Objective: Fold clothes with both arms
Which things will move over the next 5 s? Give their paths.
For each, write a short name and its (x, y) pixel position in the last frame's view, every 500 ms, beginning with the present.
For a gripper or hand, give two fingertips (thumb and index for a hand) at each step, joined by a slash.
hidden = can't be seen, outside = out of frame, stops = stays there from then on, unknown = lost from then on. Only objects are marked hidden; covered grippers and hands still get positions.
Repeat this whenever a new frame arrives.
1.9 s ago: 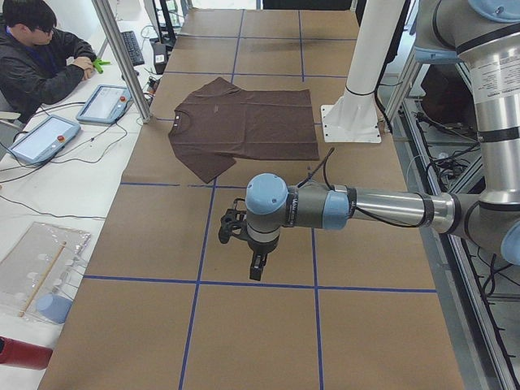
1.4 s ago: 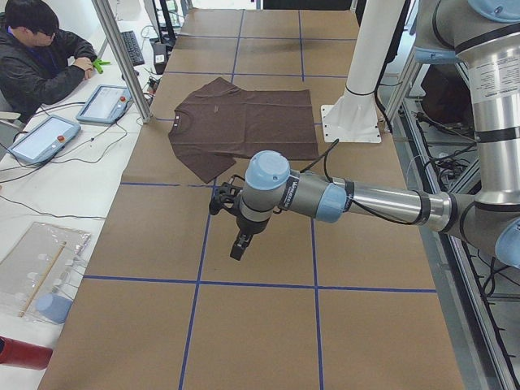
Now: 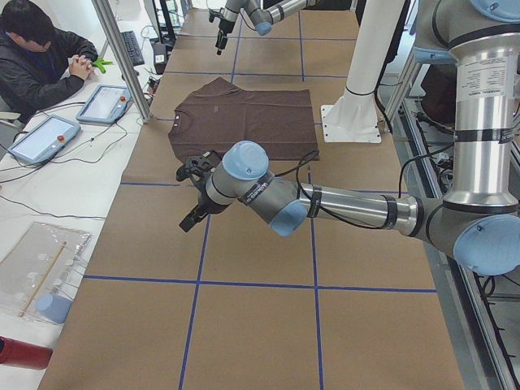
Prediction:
robot's left gripper: (186, 227)/(208, 208) (186, 227)/(208, 208) (186, 227)/(208, 208) (186, 227)/(208, 208) (186, 227)/(208, 208) (186, 227)/(208, 208) (187, 227)/(209, 208) (187, 227)/(209, 208) (187, 228)/(209, 209) (186, 229)/(208, 210) (179, 209)/(200, 191)
robot's right gripper: (219, 55)/(217, 48) (217, 73)/(217, 67) (218, 77)/(218, 72) (219, 79)/(219, 73) (220, 80)/(220, 75) (220, 81)/(220, 76) (219, 80)/(219, 80) (215, 80)/(215, 80) (214, 90)/(214, 90) (214, 95)/(214, 94) (209, 85)/(210, 77)

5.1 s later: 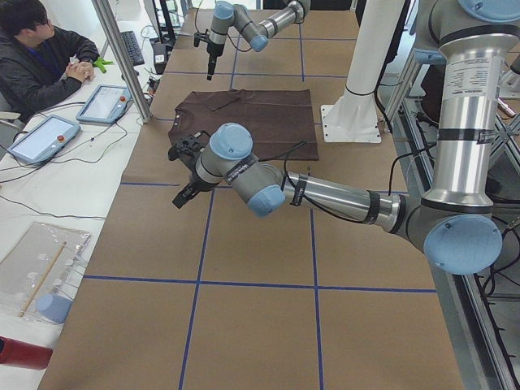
human hand on the right: (76, 59)/(71, 63) (80, 62)/(80, 67) (83, 63)/(85, 70) stops
robot's left gripper: (180, 203)/(201, 185) (185, 176)/(196, 158) (193, 176)/(195, 164) (197, 178)/(198, 169) (198, 180)/(199, 172) (204, 181)/(205, 173) (205, 183)/(206, 176) (206, 184)/(207, 177) (205, 178)/(205, 177) (205, 158)/(205, 158) (209, 138)/(209, 138)
robot's right gripper: (209, 80)/(210, 72) (212, 57)/(211, 49) (215, 53)/(213, 45) stops

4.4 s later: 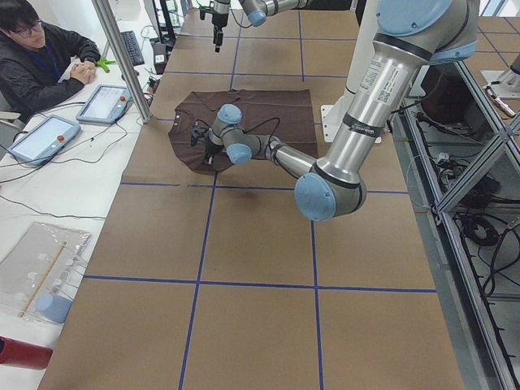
robot's left gripper: (205, 164)/(205, 163) (209, 140)/(209, 140) (212, 134)/(212, 133) (214, 133)/(214, 127) (219, 131)/(221, 116) (242, 132)/(245, 116) (278, 138)/(278, 122) (312, 152)/(309, 139) (321, 157)/(318, 147) stops
robot's right gripper: (217, 53)/(215, 45) (217, 52)/(215, 44) (217, 52)/(215, 44) (217, 52)/(216, 44) (228, 58)/(227, 51) (260, 74)/(260, 67) (292, 81)/(293, 74) (305, 84)/(306, 78) stops

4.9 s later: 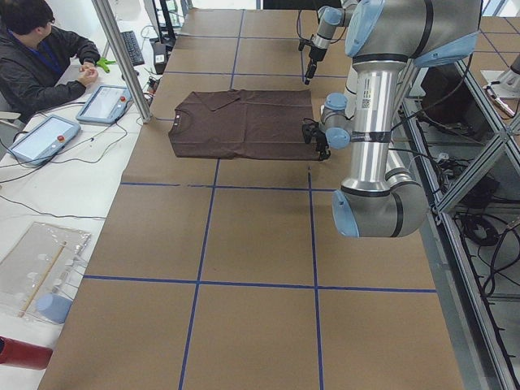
human hand on the right: (81, 67)/(84, 71) (81, 66)/(84, 71) (80, 66)/(84, 71) (80, 66)/(84, 71) (80, 66)/(83, 71) (80, 67)/(83, 72) (79, 68)/(83, 73) (79, 68)/(83, 73) (76, 67)/(80, 73) (72, 66)/(75, 72) (69, 65)/(71, 72)
robot's left gripper: (320, 160)/(318, 151) (319, 160)/(316, 151) (317, 160)/(315, 152) (317, 160)/(315, 153) (316, 157)/(315, 156) (315, 153)/(315, 153) (315, 151)/(315, 151) (315, 151)/(315, 151) (315, 151)/(315, 151) (315, 150)/(315, 150) (317, 141)/(317, 141)
robot's right gripper: (306, 84)/(306, 78) (306, 84)/(306, 78) (306, 84)/(306, 78) (306, 84)/(306, 77) (306, 84)/(306, 77) (303, 87)/(304, 81) (303, 91)/(304, 87) (306, 93)/(307, 88) (307, 93)/(308, 88) (307, 92)/(307, 91) (309, 83)/(309, 83)

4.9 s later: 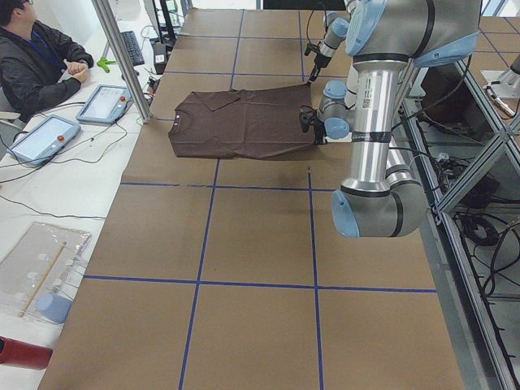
dark brown T-shirt: (245, 124) (263, 117) (259, 118) (252, 121) (245, 123) (243, 124) stops
human hand on the right: (68, 65)/(70, 71) (76, 67)/(79, 73) stops
robot's left gripper: (316, 144)/(316, 144) (331, 110)/(331, 110) (316, 102)/(316, 102) (272, 111)/(272, 111) (239, 124)/(239, 124) (222, 139)/(222, 139) (215, 151)/(215, 151) (214, 153)/(214, 153) (214, 153)/(215, 151) (222, 149)/(226, 135) (254, 157)/(257, 141)
robot's right gripper: (308, 86)/(308, 85) (318, 56)/(318, 55) (307, 51)/(307, 50) (273, 56)/(273, 56) (242, 65)/(242, 65) (225, 79)/(225, 79) (221, 85)/(222, 85) (221, 86)/(221, 86) (220, 86)/(221, 84) (219, 82)/(220, 73) (221, 81)/(221, 72)

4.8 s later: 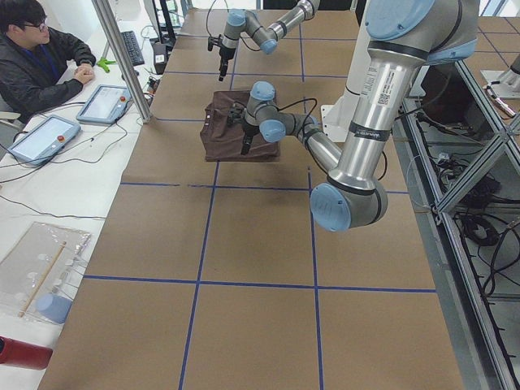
dark brown T-shirt: (240, 127) (240, 127) (240, 127) (239, 128) (233, 132) (225, 136) (215, 141) (206, 146) stops
robot's left gripper: (243, 154)/(246, 138) (268, 158)/(268, 144) (276, 156)/(276, 151) (276, 153)/(276, 152) (258, 158)/(258, 157) (215, 169)/(215, 169) (173, 170)/(173, 170) (162, 169)/(165, 165) (171, 167)/(179, 153) stops
robot's right gripper: (221, 81)/(221, 72) (221, 81)/(221, 72) (221, 81)/(221, 72) (221, 81)/(221, 72) (221, 80)/(221, 71) (221, 80)/(221, 71) (221, 79)/(221, 70) (222, 81)/(222, 73) (220, 97)/(223, 90) (219, 109)/(221, 104) (220, 113)/(222, 109)

